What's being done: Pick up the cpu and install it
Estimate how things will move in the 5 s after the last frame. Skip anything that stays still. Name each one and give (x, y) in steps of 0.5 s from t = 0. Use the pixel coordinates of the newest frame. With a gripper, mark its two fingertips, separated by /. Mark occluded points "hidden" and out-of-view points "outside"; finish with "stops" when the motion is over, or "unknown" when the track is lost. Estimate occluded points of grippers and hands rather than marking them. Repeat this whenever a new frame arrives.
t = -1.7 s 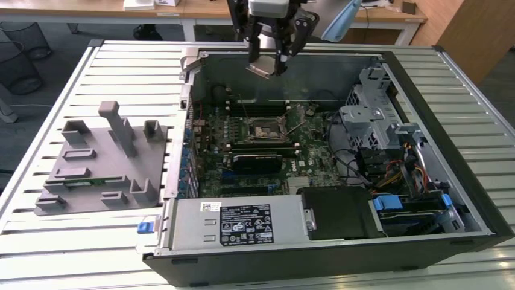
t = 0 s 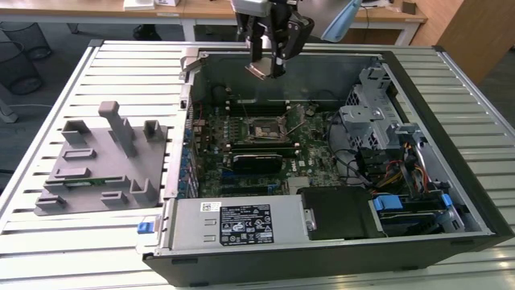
gripper: (274, 82)/(257, 70) (272, 83)/(257, 70) (271, 83)/(258, 70) (270, 84)/(258, 70) (269, 85)/(259, 70) stops

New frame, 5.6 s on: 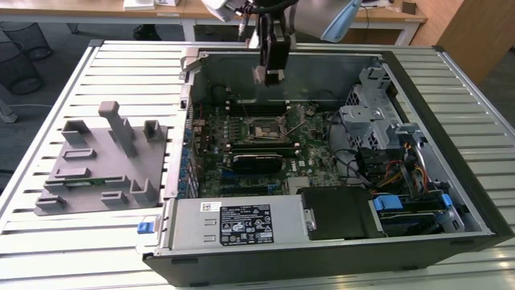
silver square CPU: (266, 75) (266, 78) (266, 81) (266, 84) (266, 85) (266, 87) (266, 87) (265, 88) stops
gripper: (269, 90)/(265, 74) (270, 92)/(264, 77) (269, 95)/(264, 79) (269, 97)/(264, 82) (268, 99)/(264, 84) (268, 100)/(263, 85) (268, 100)/(263, 85) (267, 100)/(263, 85) (267, 102)/(263, 88) stops

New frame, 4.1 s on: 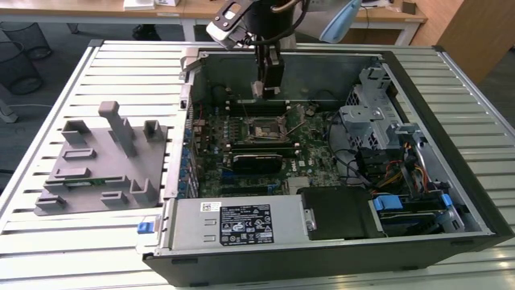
silver square CPU: (265, 89) (265, 91) (265, 92) (265, 93) (265, 94) (265, 95) (265, 95) (265, 97) stops
gripper: (267, 102)/(263, 88) (266, 103)/(263, 89) (266, 104)/(263, 90) (266, 105)/(263, 91) (267, 106)/(263, 92) (266, 107)/(263, 93) (266, 108)/(263, 94) (266, 109)/(263, 95) (267, 111)/(264, 97) stops

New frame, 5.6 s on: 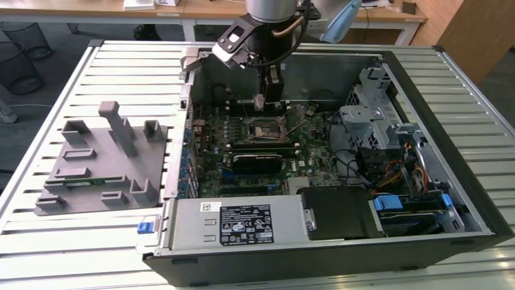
gripper: (267, 115)/(264, 100) (268, 116)/(264, 102) (268, 117)/(264, 103) (268, 118)/(264, 104) (268, 119)/(265, 104) (268, 119)/(265, 105) (268, 121)/(265, 106) (268, 122)/(265, 108) stops

